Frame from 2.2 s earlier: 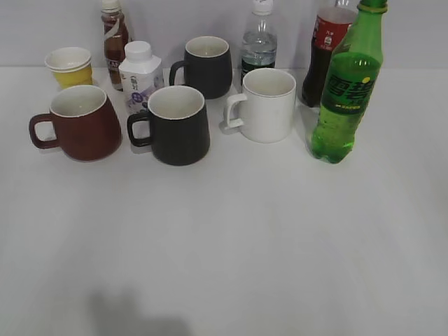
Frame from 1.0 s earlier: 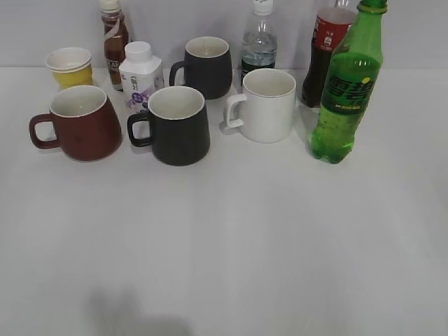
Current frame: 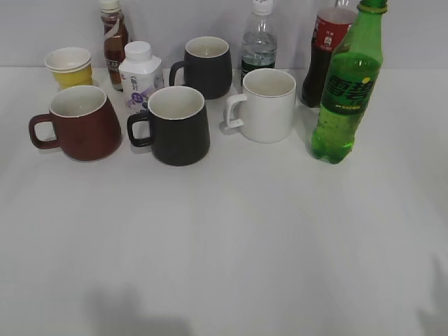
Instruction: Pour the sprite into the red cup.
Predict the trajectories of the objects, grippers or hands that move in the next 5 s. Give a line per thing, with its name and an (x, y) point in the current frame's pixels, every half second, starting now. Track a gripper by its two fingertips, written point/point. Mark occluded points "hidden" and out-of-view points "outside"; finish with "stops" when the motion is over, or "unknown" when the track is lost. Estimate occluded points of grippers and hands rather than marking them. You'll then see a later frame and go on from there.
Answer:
red mug: (82, 123) (82, 123) (82, 123) (82, 123) (82, 123) (82, 124) (86, 122) (94, 117) (94, 117) (93, 116) (95, 118)
robot's left gripper: outside outside outside (4, 128)/(20, 129) (20, 142)/(38, 144) (37, 129)/(53, 131) (51, 113)/(61, 115) (53, 124)/(68, 128) (40, 130)/(64, 134) (44, 119)/(63, 123) (60, 110)/(72, 113)
robot's right gripper: outside outside outside (425, 107)/outside (425, 98)/outside (425, 98)/outside (424, 98)/outside (424, 102)/outside stops

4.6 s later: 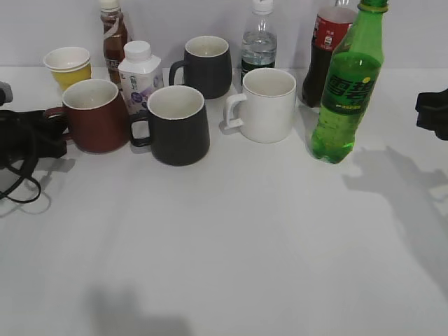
red mug: (92, 116) (96, 119) (89, 120) (79, 121) (98, 136) (137, 156) (171, 165) (201, 174) (205, 174) (209, 177) (207, 183)
green Sprite bottle: (348, 87) (348, 87) (348, 87) (348, 86) (349, 85) (345, 72) (334, 39) (321, 12) (296, 21) (281, 42) (279, 65)
robot's left gripper: (45, 117)/(64, 121) (65, 110)/(73, 112) (67, 110)/(70, 111) (42, 100)/(46, 102) (68, 101)/(72, 103) (120, 124)/(124, 127) (158, 157)/(162, 160) (180, 136)/(183, 139) (184, 141)/(187, 143) (189, 139)/(192, 142) (188, 143)/(191, 146)
robot's right gripper: (424, 102)/outside (423, 102)/outside (368, 116)/(396, 104) (330, 119)/(376, 107) (314, 118)/(353, 112) (318, 111)/(344, 107) (329, 84)/(355, 78) (297, 38)/(320, 12) (280, 59)/(290, 24) (285, 67)/(290, 31) (289, 72)/(288, 37)

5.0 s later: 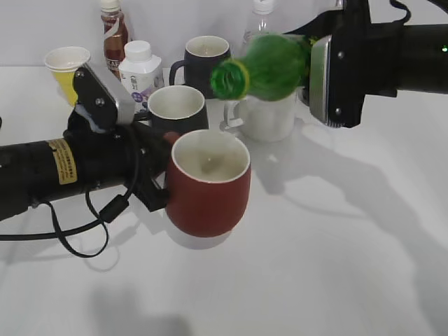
red mug: (207, 182) (210, 194) (213, 204) (214, 208) (215, 218) (214, 224) (213, 227) (213, 228) (213, 228) (213, 223) (216, 191)
green Sprite bottle: (279, 64) (280, 74) (281, 83) (281, 88) (281, 90) (283, 93) (285, 95) (285, 96) (285, 96) (284, 92) (279, 70)
robot's left gripper: (188, 142)/(191, 145) (196, 146)/(199, 150) (203, 152)/(205, 156) (206, 154)/(208, 159) (211, 160)/(213, 164) (212, 164)/(214, 169) (213, 167)/(214, 172) (213, 168)/(214, 172) (213, 168)/(214, 172) (212, 167)/(214, 171) (206, 140)/(208, 144)
robot's right gripper: (289, 72)/(288, 36) (289, 74)/(285, 41) (289, 77)/(284, 44) (290, 78)/(283, 46) (290, 78)/(283, 46) (292, 78)/(284, 47) (293, 78)/(285, 48) (293, 77)/(285, 48) (293, 77)/(285, 48) (293, 76)/(285, 47) (290, 78)/(288, 46)

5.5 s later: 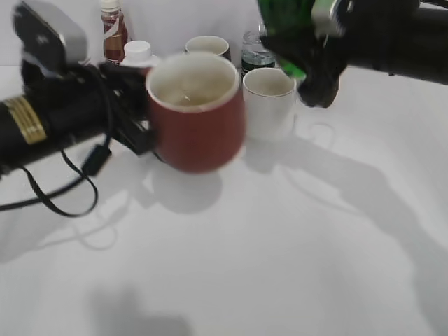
red mug: (195, 112) (128, 95) (60, 79) (71, 102) (82, 114) (85, 118) stops
green Sprite bottle: (293, 7) (323, 17) (353, 28) (365, 39) (364, 42) (362, 48) (356, 62) (349, 71) (347, 77) (348, 80) (348, 81)
robot's left gripper: (169, 75)/(172, 78) (58, 34)/(62, 35) (6, 61)/(11, 61) (38, 97)/(42, 98) (49, 101)/(53, 102) (51, 105)/(56, 106) (40, 123)/(56, 125) (14, 136)/(31, 138) outside/(17, 137) outside/(16, 166) outside
robot's right gripper: (268, 35)/(285, 6) outside (325, 51)/(350, 48) (336, 68)/(361, 64) (334, 72)/(359, 69) (334, 73)/(359, 69) (326, 94)/(350, 90) (317, 106)/(340, 101) (313, 110)/(347, 104) (329, 135)/(365, 129) (361, 197)/(401, 191)

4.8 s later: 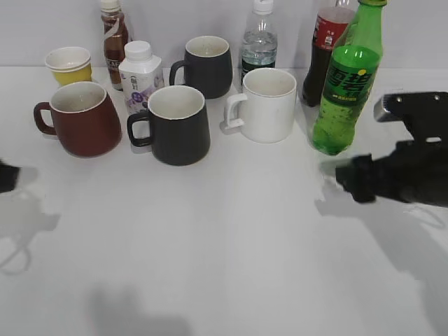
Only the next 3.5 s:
robot's left gripper: outside/(16, 176) outside outside stops
robot's right gripper: (341, 173)/(379, 168) (422, 237)/outside outside outside stops

